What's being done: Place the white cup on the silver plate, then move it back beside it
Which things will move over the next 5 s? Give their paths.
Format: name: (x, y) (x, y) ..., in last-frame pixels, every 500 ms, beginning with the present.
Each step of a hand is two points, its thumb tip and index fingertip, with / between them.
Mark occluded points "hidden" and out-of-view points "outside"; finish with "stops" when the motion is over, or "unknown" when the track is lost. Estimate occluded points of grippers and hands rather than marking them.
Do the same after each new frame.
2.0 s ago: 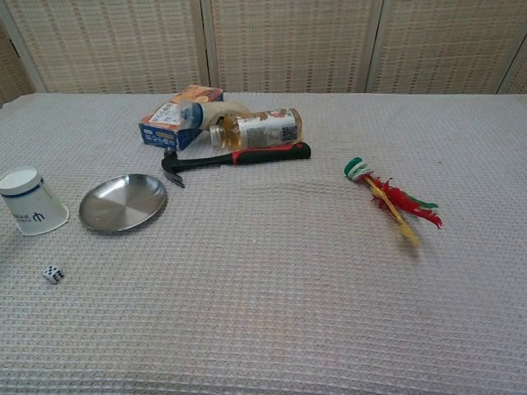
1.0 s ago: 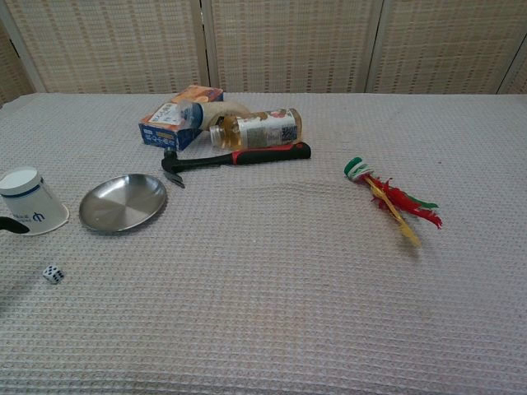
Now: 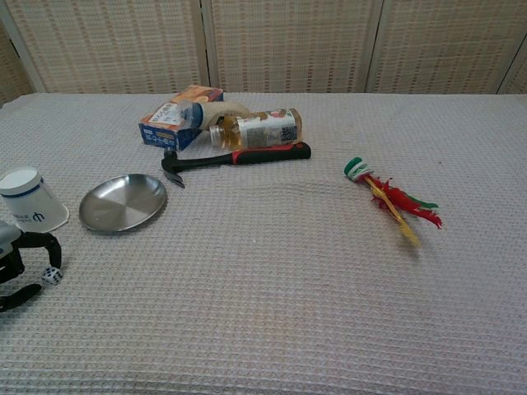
white die with dark pips: (52, 276) (51, 267) (100, 205) (124, 196) (124, 203) stops
white paper cup: (33, 202) (33, 202) (33, 202) (33, 202) (33, 202) (33, 202) (34, 201) (37, 198) (36, 198) (45, 187) (84, 167)
black and silver robot hand: (40, 286)/(56, 267) (46, 275)/(56, 258) (97, 212)/(104, 197) (116, 199)/(124, 180) (90, 189)/(111, 140) (29, 197)/(60, 134) (7, 201)/(35, 163) (14, 197)/(39, 163) (19, 199)/(45, 164) (29, 188)/(51, 156) (68, 168)/(87, 134)

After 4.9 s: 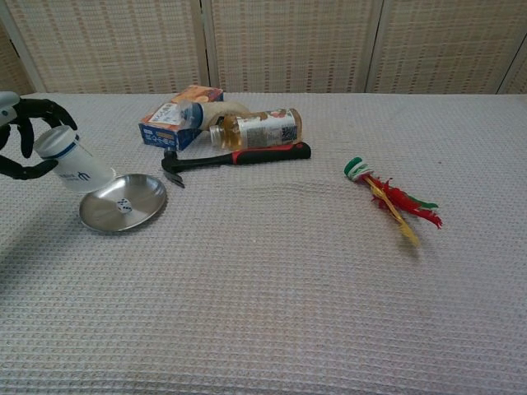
white die with dark pips: (124, 206) hidden hidden hidden hidden hidden hidden (97, 203) hidden (98, 211) (98, 211)
white paper cup: (73, 161) (126, 188) (110, 184) (104, 187) (104, 191) (100, 190) (93, 188) (87, 186) (80, 185) (36, 174) (7, 193)
silver plate: (123, 202) (123, 202) (116, 201) (113, 203) (111, 206) (106, 206) (102, 207) stops
black and silver robot hand: (57, 162)/(76, 128) (111, 189)/(132, 158) (97, 186)/(116, 155) (93, 190)/(113, 159) (93, 193)/(113, 163) (88, 191)/(107, 161) (82, 188)/(101, 158) (74, 187)/(94, 157) (67, 185)/(87, 154) (48, 167)/(66, 134) outside

